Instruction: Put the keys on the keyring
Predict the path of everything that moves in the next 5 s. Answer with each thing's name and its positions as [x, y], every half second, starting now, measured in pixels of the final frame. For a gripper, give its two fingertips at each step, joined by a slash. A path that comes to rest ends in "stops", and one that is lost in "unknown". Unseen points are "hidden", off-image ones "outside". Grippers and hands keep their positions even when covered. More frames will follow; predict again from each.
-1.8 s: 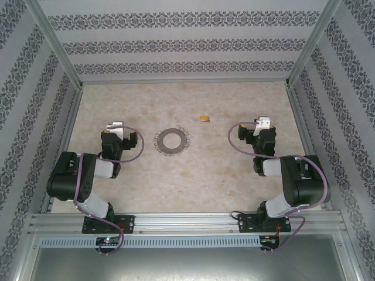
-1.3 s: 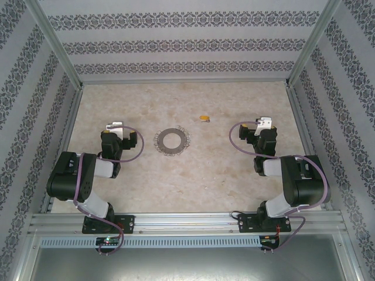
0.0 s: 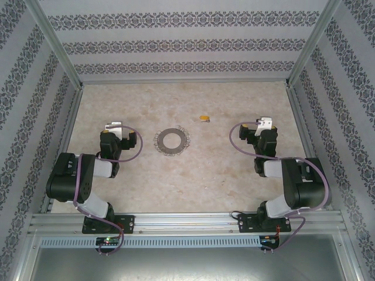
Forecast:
robot's left gripper: [111, 131]/[131, 131] [109, 125]/[130, 125] [140, 120]/[158, 122] [139, 140]/[155, 140] [144, 142]/[157, 141] [145, 141]/[158, 140] [144, 139]/[157, 138] stops
robot's right gripper: [246, 124]/[266, 126] [237, 118]/[259, 116] [208, 126]/[228, 122] [184, 141]/[200, 134] [181, 148]/[191, 144] [178, 152]/[183, 150] [177, 153]/[181, 151] stops

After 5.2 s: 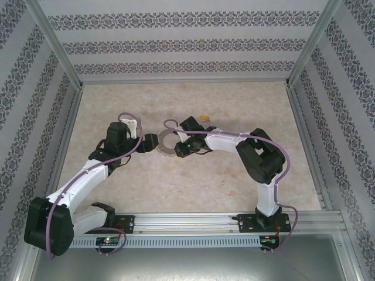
metal disc with keyrings: [172, 142] [171, 142] [172, 144] [176, 155] [179, 168] [183, 171] [184, 165] [182, 162] [182, 164] [182, 168] [186, 173]
robot's left gripper: [143, 138]/[157, 138] [143, 138]/[157, 138] [143, 138]/[157, 138] [146, 133]/[156, 135] [166, 137]/[168, 143] [174, 151]/[175, 162] [177, 153]/[178, 161] [180, 154]/[180, 158] [180, 155]/[180, 156] [180, 157]/[180, 158] [181, 170]/[181, 170]
robot's right gripper: [177, 153]/[179, 152] [177, 154]/[179, 153] [177, 153]/[178, 153] [176, 149]/[177, 149] [178, 150]/[178, 150] [182, 153]/[182, 152] [183, 154]/[182, 154] [181, 154]/[181, 154] [181, 155]/[180, 152] [192, 162]/[193, 155] [188, 170]/[189, 165]

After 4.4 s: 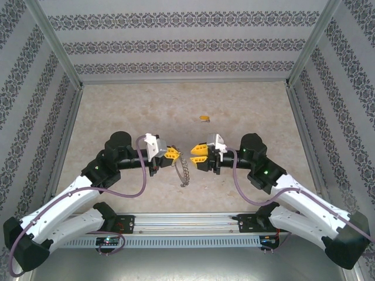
metal disc with keyrings: [181, 166] [185, 172] [186, 176] [184, 178] [183, 179] [187, 173] [192, 172] [184, 176] stops
robot's left gripper: [179, 155]/[179, 156] [181, 168]/[181, 169] [181, 171]/[181, 172] [181, 171]/[181, 171] [181, 171]/[181, 171] [184, 167]/[184, 171] [183, 165]/[184, 168] [182, 165]/[183, 169] [183, 168]/[183, 169] [182, 165]/[182, 166] [179, 169]/[180, 170]
robot's right gripper: [190, 160]/[191, 153] [189, 169]/[190, 163] [185, 171]/[186, 166] [183, 172]/[183, 168] [183, 171]/[183, 171] [184, 168]/[184, 168] [183, 166]/[183, 165] [184, 167]/[184, 167] [183, 168]/[183, 167] [187, 172]/[187, 168] [188, 171]/[189, 167]

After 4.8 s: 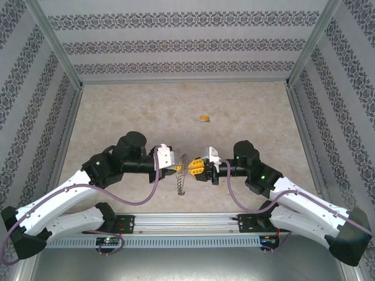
robot's left gripper: [181, 167]/[181, 167] [179, 171]/[179, 171] [177, 173]/[177, 173] [177, 173]/[177, 173] [177, 173]/[177, 173] [177, 172]/[177, 173] [179, 168]/[180, 176] [178, 163]/[179, 173] [180, 164]/[181, 172] [181, 164]/[182, 170] [183, 166]/[183, 168]
robot's right gripper: [188, 172]/[188, 168] [185, 174]/[186, 171] [182, 173]/[183, 171] [182, 174]/[182, 170] [182, 174]/[183, 168] [181, 171]/[181, 171] [182, 171]/[182, 171] [185, 167]/[185, 167] stops

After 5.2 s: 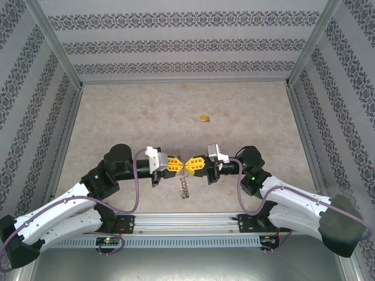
metal disc with keyrings: [183, 177] [183, 176] [183, 174] [183, 174] [180, 170] [173, 163] stops
robot's left gripper: [183, 165]/[183, 167] [184, 166]/[184, 166] [184, 163]/[184, 166] [184, 164]/[184, 165] [179, 157]/[179, 158] [172, 152]/[172, 152] [169, 155]/[169, 155] stops
robot's right gripper: [185, 167]/[185, 167] [185, 166]/[185, 166] [186, 167]/[186, 166] [187, 166]/[186, 165] [198, 156]/[203, 137] [205, 118]/[219, 111] [205, 116]/[216, 111] [206, 120]/[214, 116] [205, 119]/[210, 116] stops

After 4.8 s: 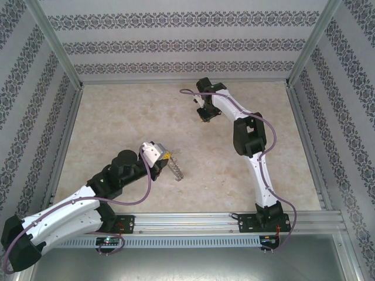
robot's right gripper: [207, 119]/[210, 117] [206, 118]/[210, 116] [206, 119]/[209, 118] [206, 120]/[211, 117] [208, 122]/[212, 119] [207, 126]/[212, 122] [210, 125]/[214, 120] [212, 123]/[214, 118] [214, 125]/[216, 121] [214, 125]/[215, 123] [215, 125]/[215, 125]

